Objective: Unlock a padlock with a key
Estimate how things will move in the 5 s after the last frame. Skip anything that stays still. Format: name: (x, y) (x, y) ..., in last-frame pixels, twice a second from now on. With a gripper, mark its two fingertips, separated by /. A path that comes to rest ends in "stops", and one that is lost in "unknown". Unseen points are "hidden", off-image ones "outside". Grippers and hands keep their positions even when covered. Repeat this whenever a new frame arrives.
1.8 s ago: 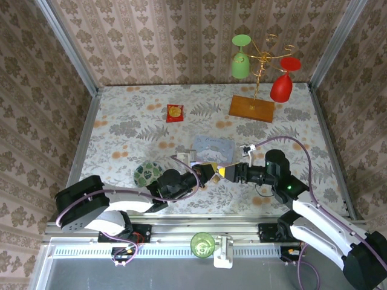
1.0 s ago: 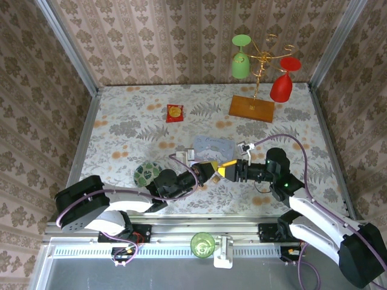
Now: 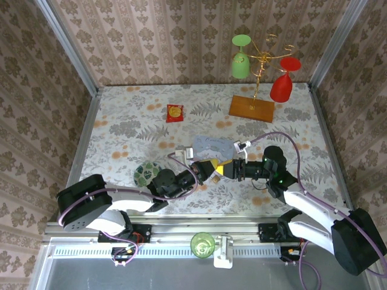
small silver key: (216, 166) (218, 168) (220, 170) (221, 170) (221, 177) (228, 183) (235, 181) (239, 178) (236, 180) (229, 183) (225, 184)
robot's left gripper: (217, 159)/(218, 159) (219, 161)/(219, 161) (221, 163)/(221, 163) (222, 164)/(222, 164) (207, 163)/(217, 162) (201, 178)/(215, 176) (203, 176)/(216, 173) (214, 173)/(222, 169) (218, 174)/(219, 173) stops
robot's right gripper: (216, 168)/(216, 167) (218, 170)/(218, 170) (220, 172)/(220, 171) (221, 172)/(221, 172) (224, 178)/(224, 178) (231, 184)/(231, 184) (238, 181)/(238, 181) (242, 177)/(242, 177) (241, 182)/(241, 182) (231, 186)/(231, 186) (226, 185)/(227, 185)

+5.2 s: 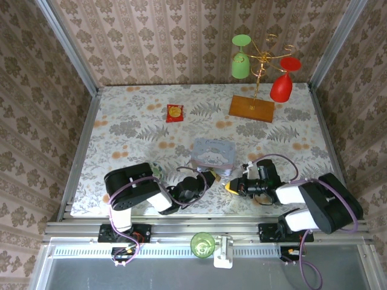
small brass padlock: (216, 177) (216, 176) (217, 175) (218, 173) (219, 173) (220, 172) (221, 172) stops
small silver key: (224, 184) (222, 181) (222, 179) (224, 179) (225, 178) (225, 177) (227, 176) stops
robot's left gripper: (215, 173)/(216, 172) (215, 172)/(215, 172) (216, 171)/(216, 171) (217, 169)/(217, 169) (218, 168)/(218, 168) (219, 167)/(219, 167) (220, 167)/(220, 167) (220, 167)/(220, 167) (221, 166)/(222, 166) stops
robot's right gripper: (226, 187)/(227, 187) (224, 183)/(224, 183) (223, 181)/(224, 181) (226, 180)/(226, 180) (227, 180)/(227, 180) (228, 179)/(228, 179) (229, 178)/(229, 178) stops

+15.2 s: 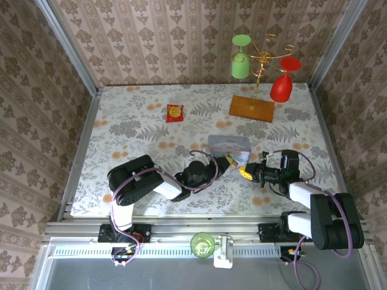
small brass padlock: (233, 163) (233, 159) (230, 156) (231, 156) (232, 156) (233, 159) (231, 163) (224, 165) hidden hidden hidden
small silver key: (238, 167) (238, 163) (235, 159) (236, 160) (235, 159) (236, 161) (235, 167) (228, 170) hidden hidden hidden
robot's left gripper: (233, 159)/(233, 159) (233, 156)/(233, 156) (230, 153)/(230, 153) (230, 153)/(231, 153) (232, 154)/(232, 154) (232, 153)/(232, 153) (233, 159)/(233, 158) (222, 162)/(222, 161) (220, 162)/(220, 162) stops
robot's right gripper: (240, 169)/(240, 170) (239, 164)/(240, 165) (238, 161)/(238, 161) (238, 162)/(238, 162) (235, 163)/(235, 163) (236, 161)/(240, 164) (242, 174)/(248, 175) (233, 172)/(240, 170) (223, 178)/(230, 173) (223, 172)/(225, 169) (223, 173)/(223, 173)

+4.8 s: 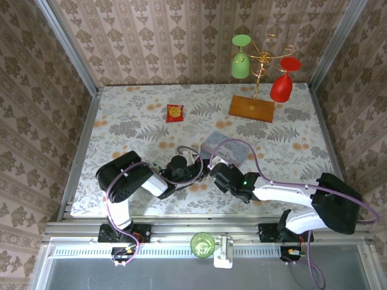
robot's left gripper: (219, 163)/(219, 163) (220, 165)/(220, 164) (221, 165)/(221, 165) (217, 171)/(217, 170) (212, 173)/(214, 172) (217, 170)/(222, 169) (219, 169)/(223, 169) (221, 172)/(229, 172) (210, 157)/(220, 157) (205, 123)/(218, 126) (209, 128)/(220, 132)
robot's right gripper: (223, 172)/(224, 172) (222, 175)/(223, 175) (223, 176)/(224, 176) (224, 178)/(224, 178) (224, 175)/(224, 175) (224, 171)/(229, 173) (235, 173)/(241, 175) (245, 158)/(253, 161) (227, 170)/(235, 169) (221, 175)/(230, 170) (221, 169)/(226, 167)

